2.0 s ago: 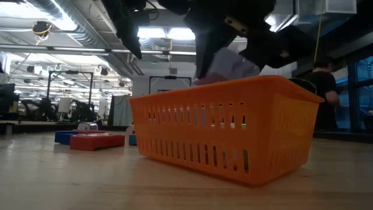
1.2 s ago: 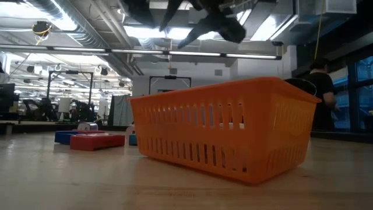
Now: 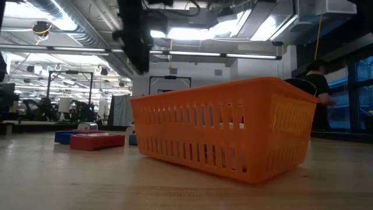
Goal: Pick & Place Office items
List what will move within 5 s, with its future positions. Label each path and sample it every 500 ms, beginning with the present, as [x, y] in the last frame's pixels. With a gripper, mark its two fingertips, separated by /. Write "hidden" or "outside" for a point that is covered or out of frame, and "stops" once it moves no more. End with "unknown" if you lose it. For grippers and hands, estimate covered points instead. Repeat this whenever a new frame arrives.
lavender tape dispenser with pink base: hidden hidden hidden hidden hidden hidden [143, 33] [162, 33] [192, 34] [217, 36] [223, 62]
robot's left gripper: [147, 73]/[143, 74] [163, 104]/[163, 107] [159, 104]/[160, 102] [158, 118]/[158, 118] [154, 137]/[155, 137] [150, 128]/[150, 127] [150, 60]/[150, 56] [175, 31]/[173, 25] [198, 53]/[193, 44] [233, 52]/[227, 40] [244, 64]/[231, 39]
robot's right gripper: outside outside outside outside outside outside outside [221, 29]/[228, 31] [226, 27]/[232, 30] stops

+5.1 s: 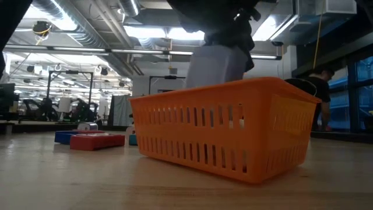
lavender tape dispenser with pink base: [216, 80] [223, 109] [227, 125] stops
pale pink tape dispenser: [138, 135] [138, 135] [138, 135] [138, 135] [133, 135] [121, 134] stops
robot's left gripper: [245, 63]/[232, 38] [257, 76]/[254, 65] [228, 77]/[230, 76] [190, 96]/[194, 96] [155, 126]/[147, 125] [148, 113]/[137, 113] [148, 96]/[129, 93] [112, 119]/[89, 117] [95, 117]/[82, 116] [132, 96]/[133, 94] [175, 64]/[175, 61]
robot's right gripper: [225, 26]/[232, 29] [225, 26]/[231, 29] [220, 16]/[225, 21] [219, 15]/[225, 21] [219, 15]/[224, 20] [218, 14]/[223, 20] [216, 11]/[221, 18] stops

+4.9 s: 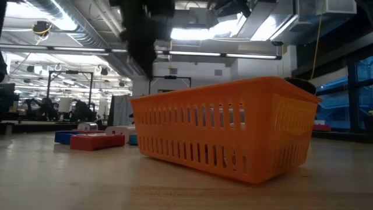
small white and purple tape dispenser: [87, 128] [87, 128] [87, 128] [87, 128] [87, 128] [87, 128] [87, 128] [84, 128] [77, 128] stops
robot's left gripper: [152, 82]/[149, 80] [170, 47]/[177, 47] [180, 19]/[186, 17] [149, 40]/[157, 43] [90, 105]/[87, 109] [98, 103]/[79, 105] [103, 109]/[83, 110] [98, 123]/[77, 123] [89, 137]/[67, 137] [86, 136]/[62, 136] [81, 137]/[64, 137]
robot's right gripper: [215, 11]/[220, 18] [215, 10]/[219, 17] [214, 10]/[219, 17] [212, 7]/[217, 15] [211, 7]/[216, 15] [210, 6]/[215, 14] [210, 6]/[215, 14] [207, 9]/[211, 17] [203, 7]/[208, 14] stops

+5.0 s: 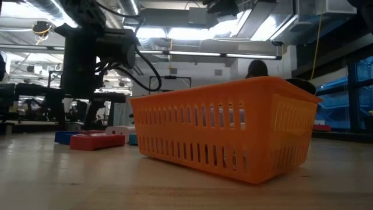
small white and purple tape dispenser: [75, 128] [73, 127] [59, 127] [53, 127] stops
robot's left gripper: [81, 137]/[64, 137] [81, 136]/[70, 136] [96, 124]/[94, 124] [104, 108]/[100, 109] [83, 105]/[83, 106] [73, 105]/[77, 106] [55, 106]/[65, 105] [47, 115]/[57, 114] [32, 132]/[37, 133] [44, 123]/[50, 123] [54, 129]/[63, 130]

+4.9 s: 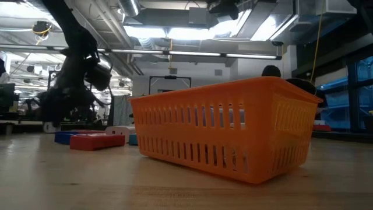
small white and purple tape dispenser: [52, 127] [55, 128] [73, 128] [74, 128] [74, 128] [75, 128] [75, 128] [75, 127] [114, 104] [174, 62] [208, 32]
robot's left gripper: [45, 126]/[55, 127] [50, 133]/[59, 133] [46, 132]/[54, 133] [52, 132]/[60, 133] [69, 125]/[77, 126] [74, 132]/[81, 133] [71, 133]/[78, 134] [71, 133]/[75, 134] [119, 113]/[123, 111] [180, 68]/[181, 62] [220, 45]/[216, 33]

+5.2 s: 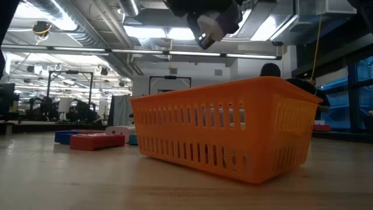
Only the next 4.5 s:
small white and purple tape dispenser: [217, 25] [223, 69] [228, 114] stops
robot's left gripper: [233, 25]/[227, 7] [246, 37]/[235, 15] [248, 60]/[231, 23] [172, 64]/[174, 63] [121, 38]/[128, 35] [126, 41]/[131, 37] [135, 49]/[138, 43] [139, 51]/[141, 46] [144, 63]/[147, 59] [148, 65]/[150, 61]
robot's right gripper: [209, 9]/[213, 18] [209, 9]/[213, 19] [210, 10]/[213, 19] [209, 9]/[212, 19] [222, 62]/[226, 66] [194, 88]/[207, 94] [166, 123]/[194, 132] [182, 122]/[208, 128] [180, 133]/[203, 138] [190, 139]/[214, 142]

